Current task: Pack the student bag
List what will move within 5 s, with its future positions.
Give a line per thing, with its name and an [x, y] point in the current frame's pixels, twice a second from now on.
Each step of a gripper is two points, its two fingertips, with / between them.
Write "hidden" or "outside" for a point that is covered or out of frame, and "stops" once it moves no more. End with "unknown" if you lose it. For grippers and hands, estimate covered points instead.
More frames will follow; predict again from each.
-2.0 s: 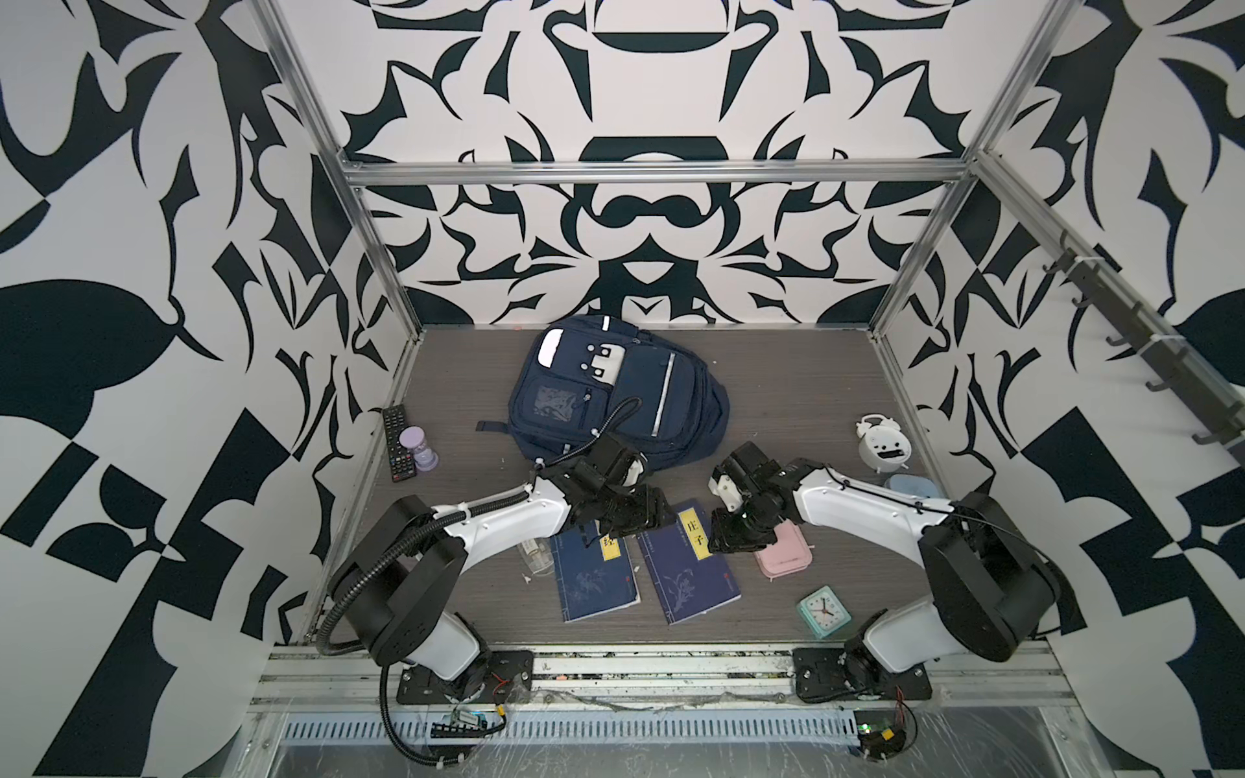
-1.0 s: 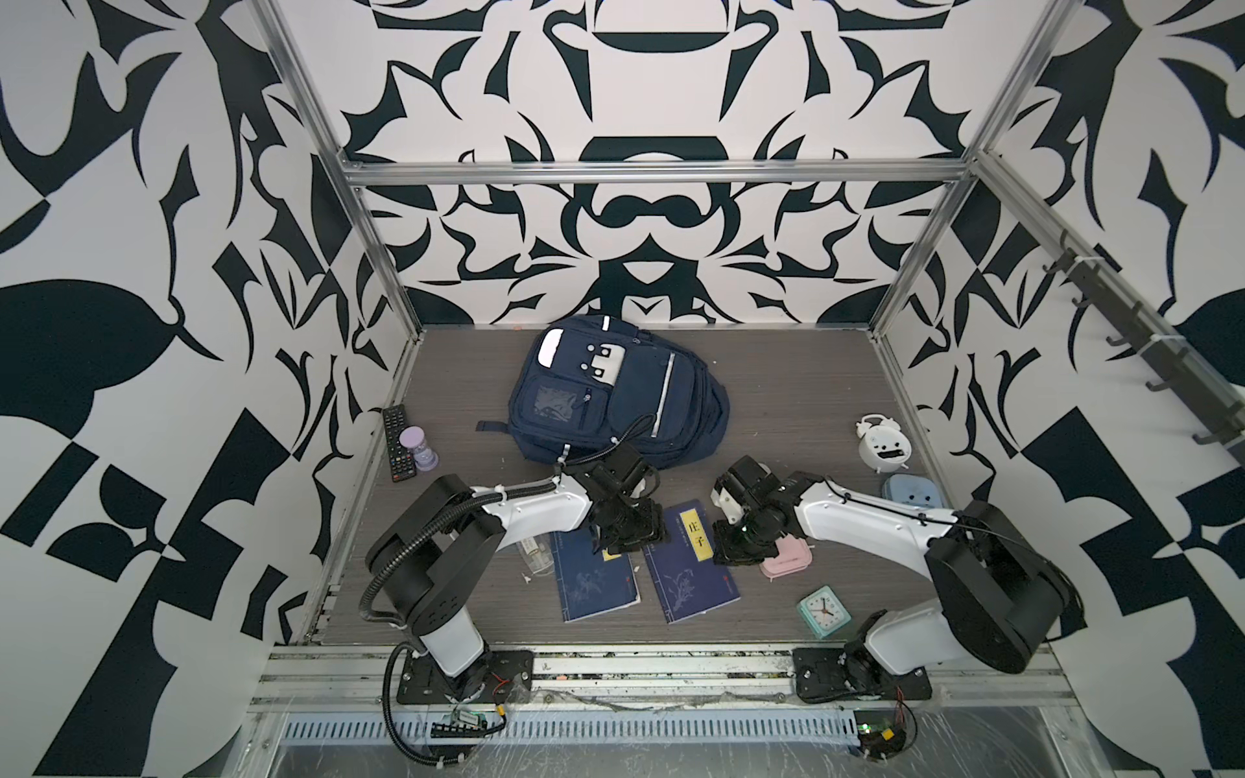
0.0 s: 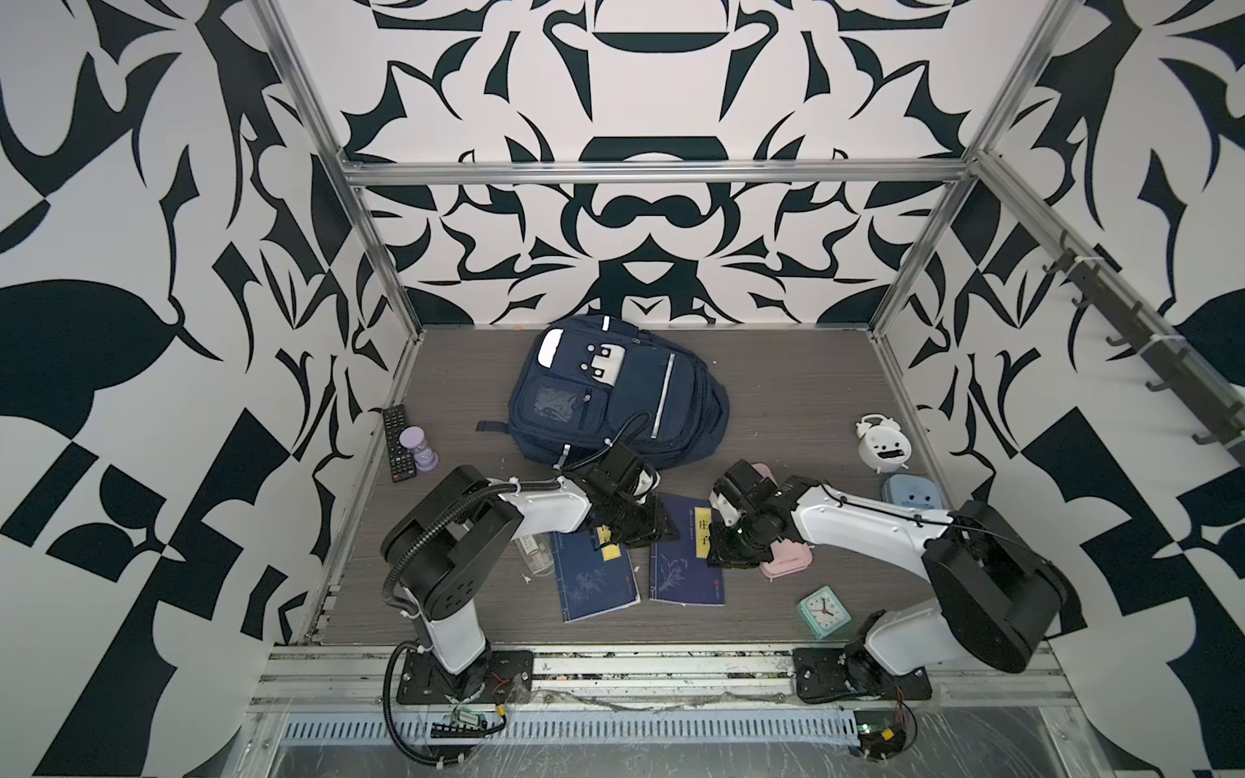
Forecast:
purple-blue book with yellow label: [687, 548] [680, 523] [674, 498] [667, 473] [667, 472] [667, 471] [702, 457] [746, 440] [776, 432] stops
left gripper: [667, 539]/[675, 531] [663, 514]/[669, 506] [659, 489]/[662, 482] [656, 465]/[656, 457] [656, 465]/[656, 457] [656, 465]/[656, 457] [659, 454]/[663, 447] [664, 440]/[673, 435] [683, 430]/[695, 426] stops
right gripper: [712, 566]/[706, 558] [704, 532]/[700, 522] [695, 497]/[693, 486] [687, 463]/[687, 449] [686, 462]/[686, 451] [685, 461]/[685, 453] [720, 449]/[720, 442] [765, 435]/[765, 427] [793, 427]/[793, 420] [790, 433]/[790, 426] [784, 433]/[784, 425]

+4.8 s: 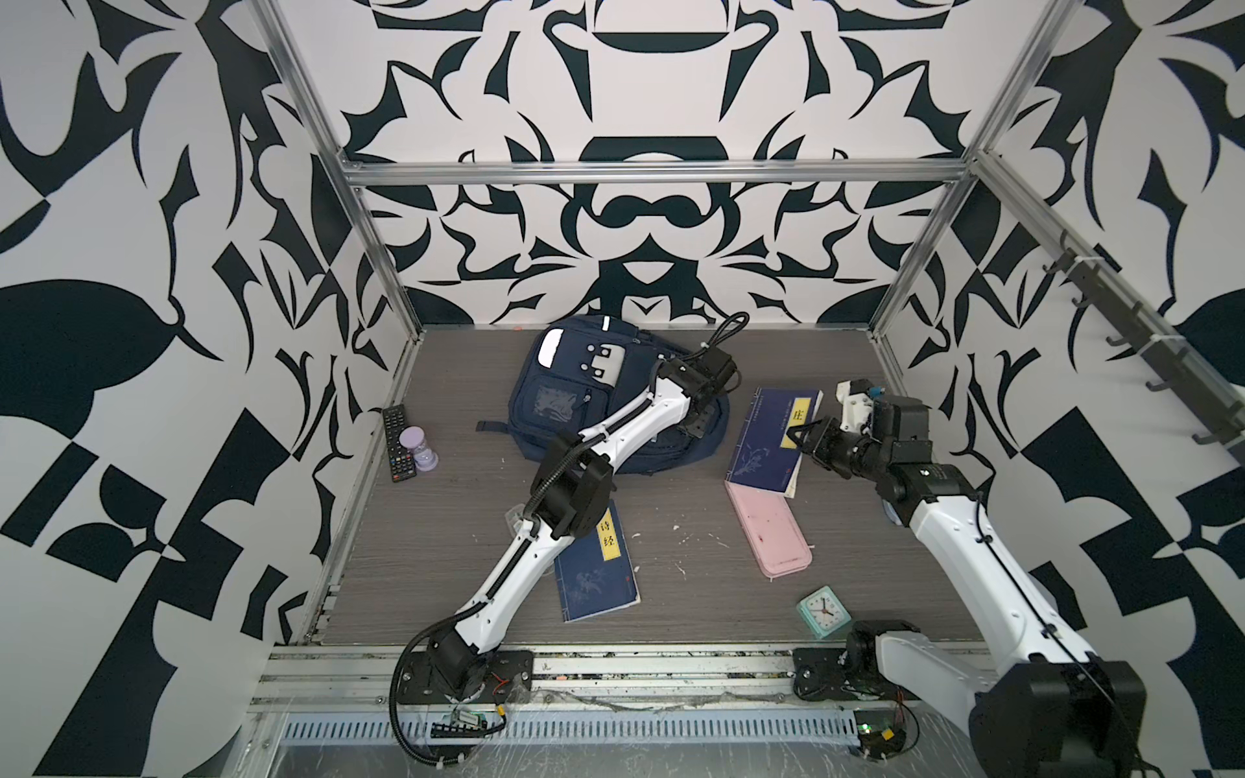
navy backpack: [617, 395] [628, 396] [640, 398] [650, 399] [653, 399] [652, 395] [650, 391] [630, 389] [621, 387] stops
purple-blue book with yellow label: [772, 442] [761, 432] [750, 423] [741, 416] hidden hidden hidden hidden hidden hidden hidden
left gripper: [691, 432]/[700, 428] [688, 417]/[698, 413] [685, 401]/[695, 397] [681, 388]/[691, 384] [673, 380]/[682, 376] [659, 371]/[668, 368] [646, 364]/[656, 360] [648, 373]/[657, 370] [644, 408]/[654, 405] [610, 471]/[621, 466] [577, 534]/[588, 526]
right gripper: [788, 436]/[788, 428] [778, 428]/[778, 420] [768, 420]/[768, 413] [752, 415]/[752, 407] [710, 417]/[708, 409] [682, 412]/[681, 403] [679, 407]/[677, 397] [691, 414]/[689, 403] [700, 453]/[700, 442] [664, 494]/[662, 483] [628, 534]/[623, 524]

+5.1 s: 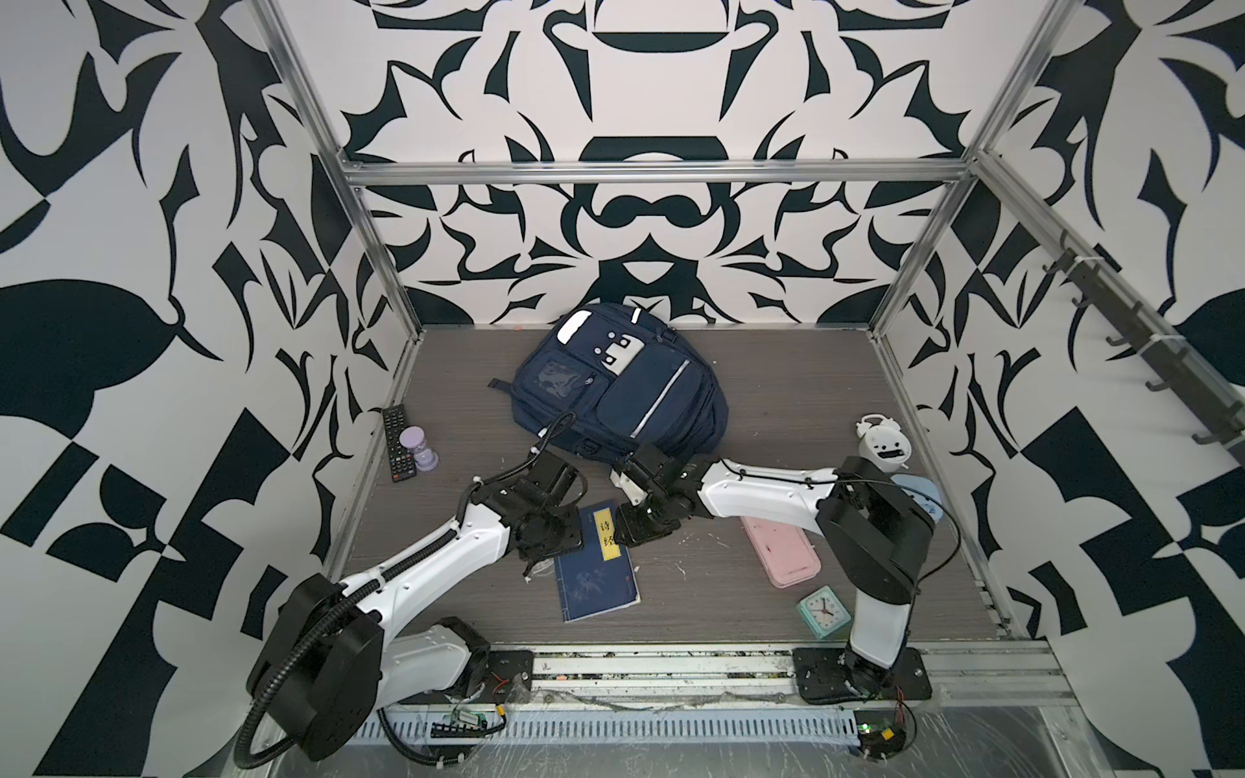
blue book with yellow label: [593, 560] [593, 560] [593, 560] [594, 560] [604, 558] [614, 555] [620, 549] [624, 545] [633, 506] [643, 486] [642, 482]
left gripper: [568, 550]/[580, 543] [567, 552]/[579, 545] [567, 555]/[578, 548] [566, 558]/[578, 550] [571, 556]/[581, 549] [581, 551]/[589, 541] [593, 541]/[599, 532] [600, 534]/[606, 524] [610, 494]/[614, 486] [620, 475]/[620, 467] [618, 471]/[618, 463]
right gripper: [619, 545]/[613, 535] [621, 546]/[615, 536] [625, 547]/[619, 537] [629, 548]/[623, 539] [632, 548]/[626, 539] [638, 548]/[632, 539] [640, 548]/[634, 539] [643, 548]/[638, 539] [666, 489]/[663, 476] [658, 479]/[658, 468] [655, 471]/[655, 463]

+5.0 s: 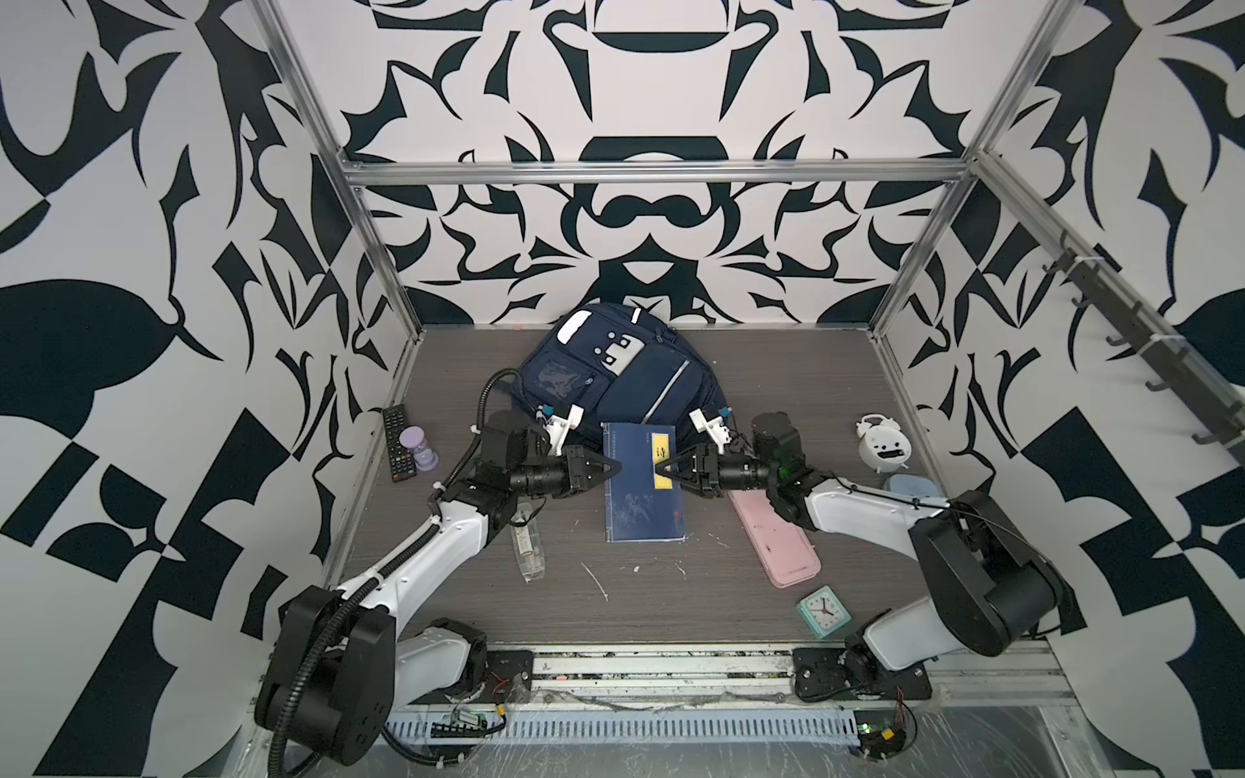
blue book with yellow label: [642, 482] [640, 482] [638, 486] [647, 479] [711, 440] [744, 423] [755, 420] stops
left gripper: [619, 471]/[619, 463] [613, 473]/[613, 465] [611, 477]/[611, 469] [608, 472]/[608, 464] [597, 453]/[600, 444] [614, 445]/[620, 437] [648, 445]/[657, 440] [675, 445]/[686, 442] [673, 445]/[683, 442] [664, 419]/[674, 415] [654, 385]/[663, 381]
right gripper: [656, 471]/[656, 463] [654, 478]/[654, 471] [656, 482]/[656, 475] [664, 478]/[664, 470] [729, 444]/[729, 436] [762, 428]/[762, 421] [773, 426]/[773, 418] stops

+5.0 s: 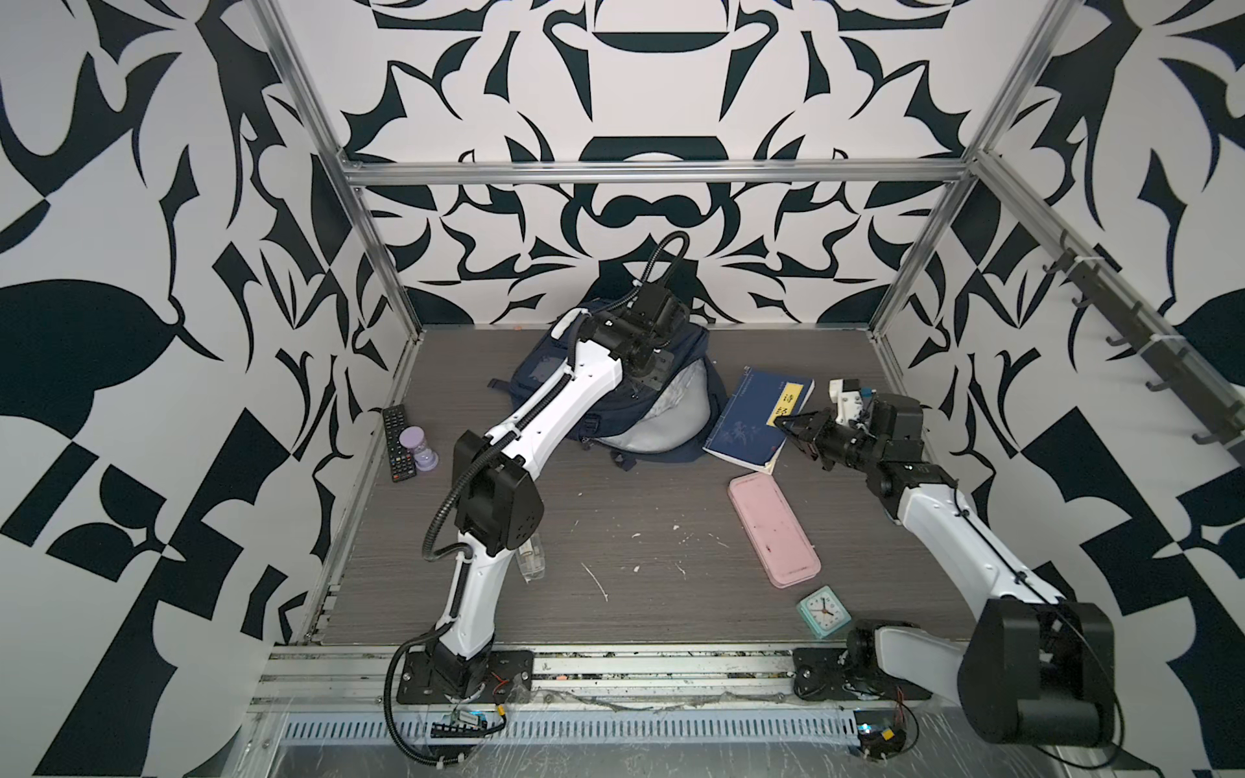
blue book with yellow label: [759, 418] [710, 408] [667, 385] hidden hidden hidden hidden hidden hidden hidden hidden
left gripper: [654, 385]/[663, 381] [634, 368]/[644, 364] [626, 362]/[636, 358] [622, 359]/[632, 355] [619, 356]/[628, 352] [616, 355]/[626, 351] [613, 353]/[623, 349] [611, 352]/[621, 348] [616, 359]/[625, 355] [629, 374]/[639, 370] [664, 412]/[676, 408]
right gripper: [776, 424]/[776, 416] [728, 412]/[728, 405] [681, 385]/[681, 377] [674, 382]/[675, 374] [667, 379]/[669, 371] [662, 386]/[662, 377] [656, 393]/[654, 384] [652, 399]/[648, 389] [650, 415]/[646, 405] [683, 425]/[681, 414] [707, 445]/[707, 433]

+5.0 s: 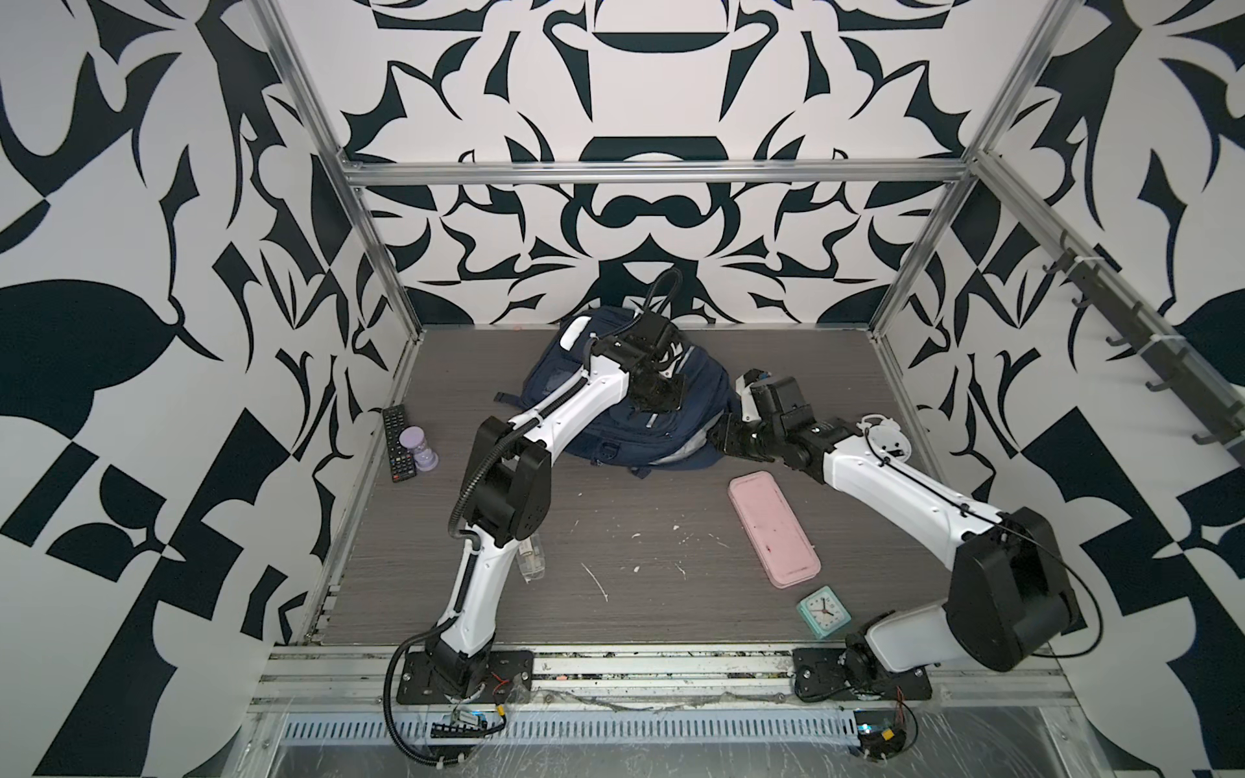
left gripper: [665, 410]/[677, 407] [629, 434]/[639, 429] [579, 455]/[587, 445] [566, 455]/[574, 445] [570, 446]/[576, 436] [573, 439]/[579, 429] [576, 436]/[582, 426] stops
right gripper: [708, 443]/[708, 432] [693, 464]/[691, 453] [671, 480]/[667, 470] [665, 478]/[661, 469] [680, 456]/[677, 448] [680, 448]/[676, 440] [648, 467]/[643, 458] [622, 476]/[617, 466] stops

